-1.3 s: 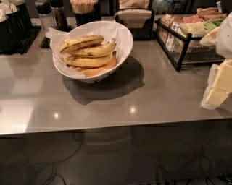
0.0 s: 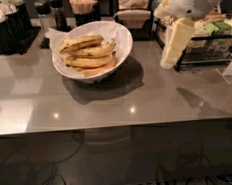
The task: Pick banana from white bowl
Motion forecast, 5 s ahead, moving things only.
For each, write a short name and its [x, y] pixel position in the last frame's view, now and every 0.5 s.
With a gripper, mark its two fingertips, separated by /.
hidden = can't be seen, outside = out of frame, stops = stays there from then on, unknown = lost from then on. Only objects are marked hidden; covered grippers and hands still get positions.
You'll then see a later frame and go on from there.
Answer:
robot gripper: [166, 66]/[157, 15] [154, 60]/[144, 12] [142, 54]/[131, 8] [129, 48]/[117, 4] [123, 45]/[112, 2] [118, 45]/[110, 3] [110, 46]/[102, 7] [101, 48]/[93, 10] [95, 49]/[87, 12] [91, 50]/[83, 16] [89, 51]/[82, 23]

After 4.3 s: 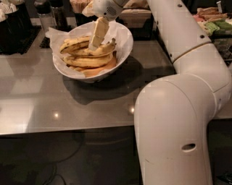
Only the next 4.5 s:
spotted yellow banana: [82, 42] [81, 42] [81, 43] [81, 42] [80, 40] [79, 39] [80, 38] [82, 36] [90, 38] [100, 41]
robot gripper: [92, 49]/[84, 13] [90, 51]/[82, 21] [87, 52]/[81, 28] [84, 52]/[80, 35] [82, 50]/[79, 36] [82, 47]/[80, 34] [84, 46]/[82, 33] [86, 46]/[85, 32] [95, 49]/[96, 34] [105, 55]/[109, 38]

